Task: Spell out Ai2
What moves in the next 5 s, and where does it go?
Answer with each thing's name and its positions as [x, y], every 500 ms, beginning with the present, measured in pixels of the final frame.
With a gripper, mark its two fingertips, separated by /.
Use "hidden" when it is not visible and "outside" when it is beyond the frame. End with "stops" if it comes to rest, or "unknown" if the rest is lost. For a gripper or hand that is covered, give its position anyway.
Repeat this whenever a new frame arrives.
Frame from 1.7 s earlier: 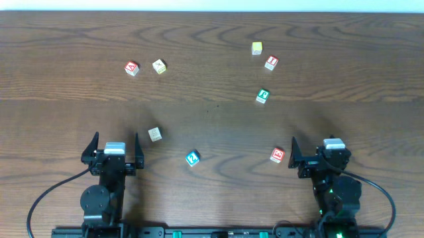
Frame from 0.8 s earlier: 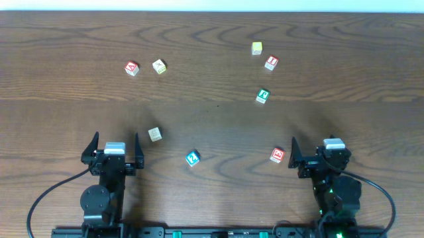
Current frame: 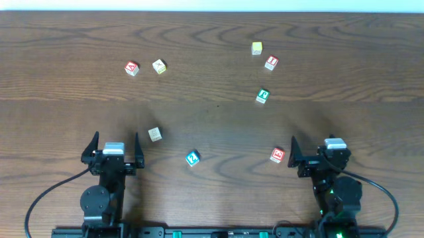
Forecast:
red letter A block: [132, 68] [132, 68] [132, 68] [132, 68] [132, 68] [132, 68] [132, 68] [133, 69] [136, 73] [139, 76] [163, 86]
robot's left gripper: [98, 133]/[135, 134] [78, 129]/[124, 132] [20, 155]/[94, 167] [14, 67]/[80, 68] [92, 61]/[130, 60] [116, 64]/[143, 51] [125, 71]/[136, 46] [127, 78]/[134, 56] [129, 70]/[131, 63] [131, 74]/[136, 70] [158, 84]/[165, 84]
robot's right gripper: [294, 137]/[328, 136] [305, 123]/[345, 117] [359, 154]/outside [328, 61]/[378, 56] [284, 68]/[316, 71] [266, 85]/[295, 89] [255, 89]/[285, 91] stops

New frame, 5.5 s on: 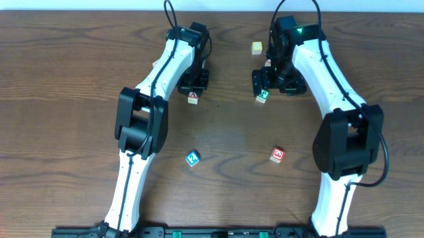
red letter A block: [193, 97] [206, 100] [205, 101] [201, 102] stops
robot's left gripper: [190, 94]/[197, 95] [204, 97]/[211, 98] [202, 97]/[209, 98] [189, 98]/[209, 101] [164, 67]/[198, 73] [63, 137]/[117, 142] [79, 171]/[123, 169] [106, 144]/[145, 144] [108, 143]/[147, 143] stops
robot's right gripper: [257, 94]/[287, 95] [258, 95]/[288, 95] [259, 96]/[290, 96] [259, 96]/[290, 96] [259, 92]/[290, 92] [260, 75]/[291, 77] [266, 40]/[298, 46] [281, 33]/[305, 52] [268, 55]/[287, 70] [272, 61]/[279, 66] [271, 62]/[276, 66]

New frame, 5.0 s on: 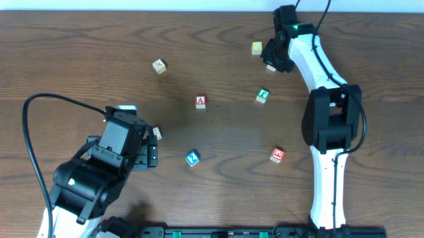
robot's right gripper: [271, 62]/[276, 66] [263, 55]/[271, 57] [247, 63]/[255, 63] [273, 62]/[283, 63] [265, 97]/[274, 98] [234, 102]/[242, 102] [219, 102]/[226, 103] stops

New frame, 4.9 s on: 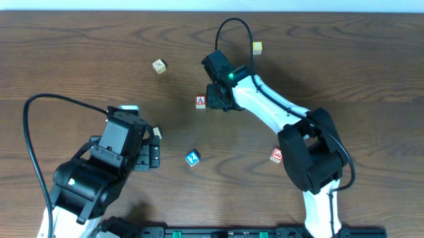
robot's left gripper: [112, 142]/[151, 142] [112, 142]/[151, 142] [112, 142]/[151, 142] [112, 142]/[151, 142] [105, 153]/[145, 154] [83, 179]/[126, 180] [60, 191]/[107, 189] [58, 195]/[104, 194] [52, 197]/[98, 197] [48, 196]/[94, 195] [47, 196]/[94, 195]
robot's right gripper: [217, 102]/[223, 102] [211, 105]/[218, 105] [215, 103]/[224, 103] [212, 102]/[228, 102] [222, 91]/[243, 90] [196, 141]/[222, 123] [209, 153]/[242, 132] [245, 189]/[278, 165] [194, 188]/[220, 163] [184, 177]/[205, 153] [184, 163]/[204, 143]

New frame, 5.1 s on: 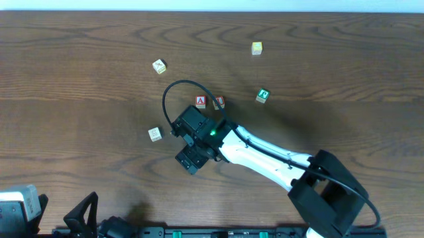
robot's right gripper: [184, 164]/[204, 144] [185, 172]/[201, 155] [187, 166]/[194, 158] [189, 160]/[194, 155] [192, 123]/[198, 119] [223, 98]/[231, 95] [233, 97]/[241, 95] [232, 105]/[239, 103] [235, 101]/[242, 100] [235, 102]/[242, 101] [234, 104]/[241, 104]

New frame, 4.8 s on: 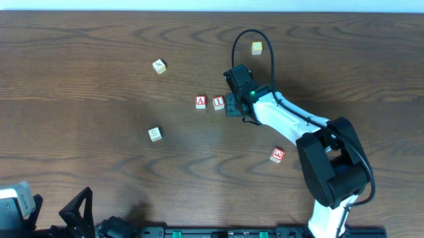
robot's left gripper: [41, 196]/[88, 189] [41, 196]/[88, 189] [41, 196]/[88, 189] [39, 196]/[86, 188] [38, 196]/[85, 188] [38, 196]/[85, 188] [51, 186]/[96, 173] [103, 140]/[140, 132] [143, 116]/[175, 115] [156, 107]/[179, 107] [167, 97]/[178, 97]
robot's right gripper: [235, 105]/[242, 105] [233, 103]/[240, 103] [232, 104]/[239, 104] [229, 104]/[239, 104] [229, 102]/[241, 102] [236, 90]/[247, 90] [252, 101]/[261, 101] [250, 110]/[281, 113] [294, 92]/[328, 106] [313, 113]/[352, 128] [314, 118]/[352, 132]

